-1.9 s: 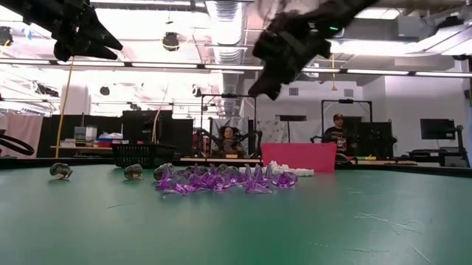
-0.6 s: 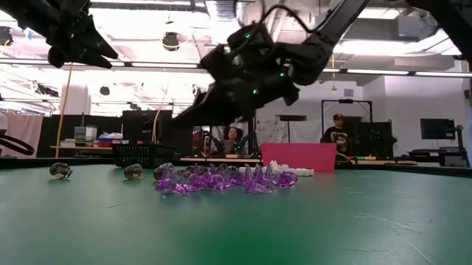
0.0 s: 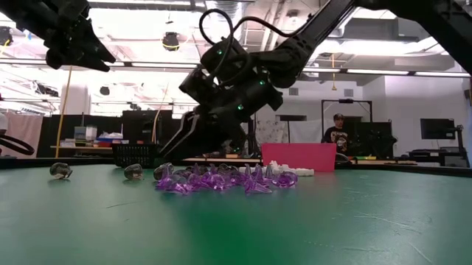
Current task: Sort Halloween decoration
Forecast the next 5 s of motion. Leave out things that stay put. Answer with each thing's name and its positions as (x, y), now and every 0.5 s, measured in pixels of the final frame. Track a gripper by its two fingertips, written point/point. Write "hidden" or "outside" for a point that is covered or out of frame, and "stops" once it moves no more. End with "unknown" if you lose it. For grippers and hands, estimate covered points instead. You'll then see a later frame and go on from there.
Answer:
smoky gray plastic ring: (167, 170) (167, 170) (167, 170) (167, 170) (166, 166) (153, 132) (150, 116) hidden hidden hidden hidden
robot's right gripper: (166, 159)/(162, 155) (167, 176)/(162, 171) (168, 177)/(163, 172) (167, 176)/(165, 175) (167, 173)/(166, 172) (151, 130)/(152, 129) (156, 112)/(159, 112) (147, 124)/(151, 123) (148, 132)/(153, 131) (143, 119)/(149, 119) (128, 102)/(126, 106)

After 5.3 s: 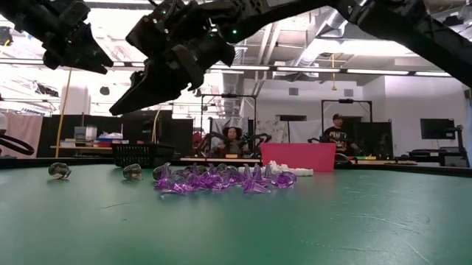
smoky gray plastic ring: (133, 172) (133, 172) (133, 172) (133, 172) (131, 172) (126, 163) (127, 142) (141, 120) hidden hidden hidden
robot's right gripper: (118, 108)/(113, 111) (136, 143)/(127, 145) (132, 166)/(125, 164) (131, 177)/(124, 173) (134, 182)/(130, 180) (131, 177)/(129, 177) (126, 138)/(127, 137) (139, 112)/(143, 111) (152, 113)/(157, 113) stops

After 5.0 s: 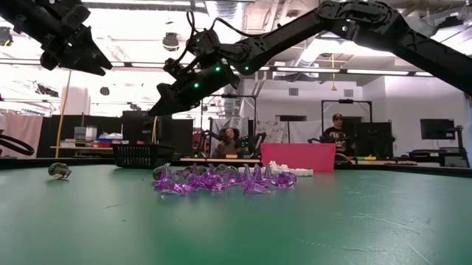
robot's right gripper: (151, 112)/(158, 112) (130, 110)/(135, 113) (80, 95)/(83, 96) (51, 122)/(59, 124) (49, 143)/(57, 144) (47, 181)/(55, 179) (57, 187)/(63, 186) (60, 190)/(65, 189) (72, 162)/(78, 163) (107, 129)/(111, 131) (129, 122)/(134, 124)

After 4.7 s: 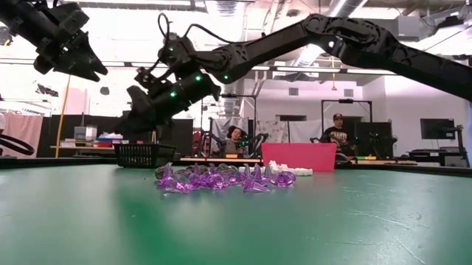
robot's right gripper: (120, 130)/(125, 131) (135, 122)/(140, 124) (144, 130)/(153, 131) (152, 107)/(160, 110) (231, 89)/(233, 92) (280, 40)/(281, 43) (272, 72)/(273, 75) (239, 112)/(239, 118) (207, 143)/(209, 147) (220, 166)/(220, 167) (217, 178)/(217, 178)

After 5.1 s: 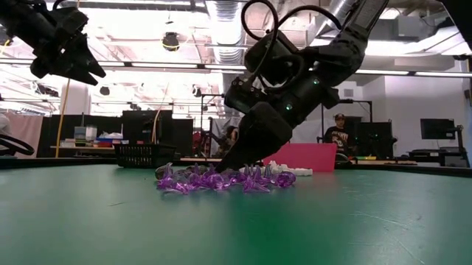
smoky gray plastic ring: (223, 171) (210, 150) (197, 129) (184, 107) hidden hidden hidden hidden hidden hidden hidden
robot's right gripper: (217, 178)/(218, 178) (219, 180)/(219, 180) (205, 162)/(207, 162) (180, 108)/(183, 109) (153, 101)/(157, 102) (144, 120)/(151, 121) (152, 110)/(158, 115) (230, 112)/(227, 116) (254, 123)/(252, 125) (248, 119)/(241, 122) (230, 139)/(224, 142)

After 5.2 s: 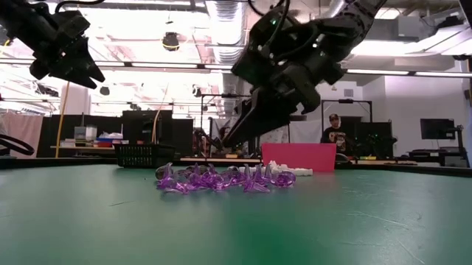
smoky gray plastic ring: (232, 173) (232, 173) (232, 173) (233, 173) (235, 172) (235, 170) (200, 131) (175, 115) (159, 109) hidden hidden
robot's right gripper: (228, 146)/(223, 148) (230, 156)/(224, 158) (231, 163)/(225, 165) (231, 164)/(224, 165) (230, 177)/(225, 180) (230, 178)/(227, 180) (192, 134)/(193, 136) (178, 99)/(181, 100) (150, 112)/(154, 113) (146, 122)/(155, 124) (189, 98)/(191, 102)

